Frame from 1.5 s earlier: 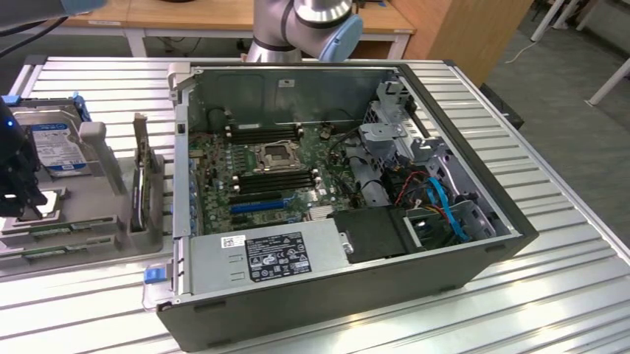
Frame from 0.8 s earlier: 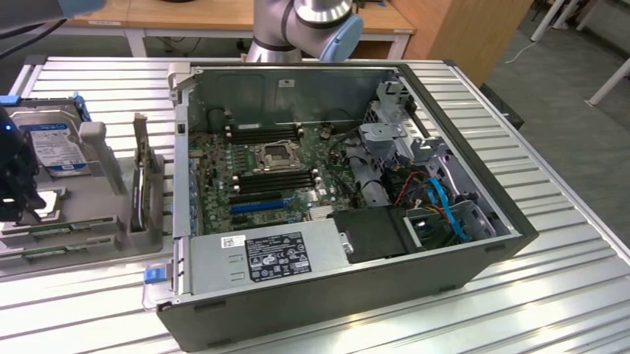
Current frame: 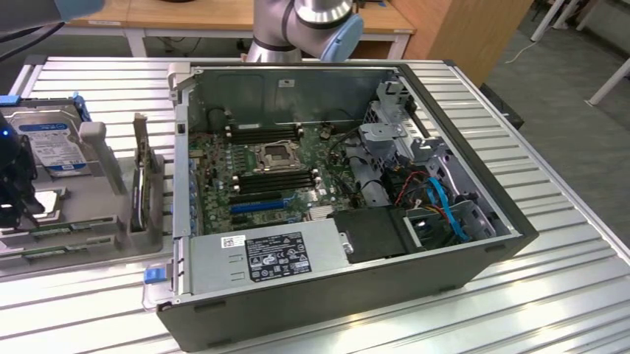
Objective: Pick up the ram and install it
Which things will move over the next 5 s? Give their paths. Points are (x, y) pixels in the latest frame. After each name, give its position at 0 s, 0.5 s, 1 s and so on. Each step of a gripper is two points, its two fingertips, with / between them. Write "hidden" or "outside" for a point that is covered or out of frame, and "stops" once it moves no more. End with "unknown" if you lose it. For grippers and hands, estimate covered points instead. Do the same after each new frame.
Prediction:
black gripper: (38, 226)/(44, 210) (38, 229)/(44, 213) (38, 232)/(43, 216) (37, 235)/(42, 218) (36, 237)/(41, 220) (36, 237)/(41, 220) (37, 238)/(42, 221) (38, 239)/(43, 223) (39, 241)/(44, 225) stops

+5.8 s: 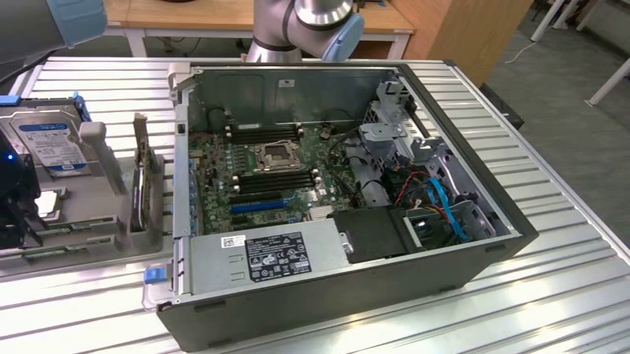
black gripper: (41, 245)/(47, 228) (43, 245)/(48, 229) (44, 245)/(49, 229) (47, 244)/(52, 228) (51, 243)/(57, 228) (55, 243)/(61, 227) (59, 242)/(65, 227) (63, 242)/(71, 229) stops

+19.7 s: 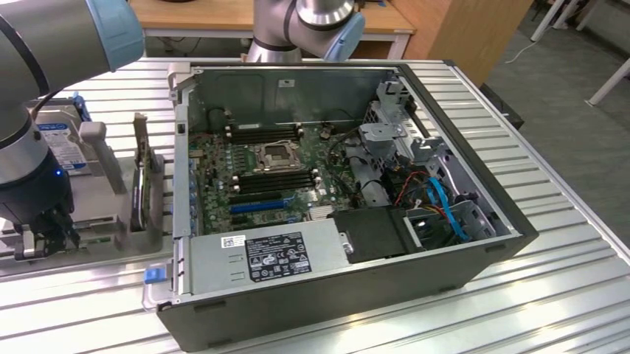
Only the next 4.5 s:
green RAM stick: (56, 248) (56, 247) (56, 247) (56, 246) (55, 245) (54, 244) (53, 242) (51, 240) (50, 238) (48, 236)
black gripper: (77, 248)/(78, 243) (76, 247)/(77, 242) (76, 246)/(77, 241) (75, 245)/(76, 240) (74, 244)/(75, 239) (74, 243)/(75, 238) (72, 241)/(73, 236) (71, 238)/(72, 234) (69, 236)/(70, 231) (68, 234)/(69, 229)

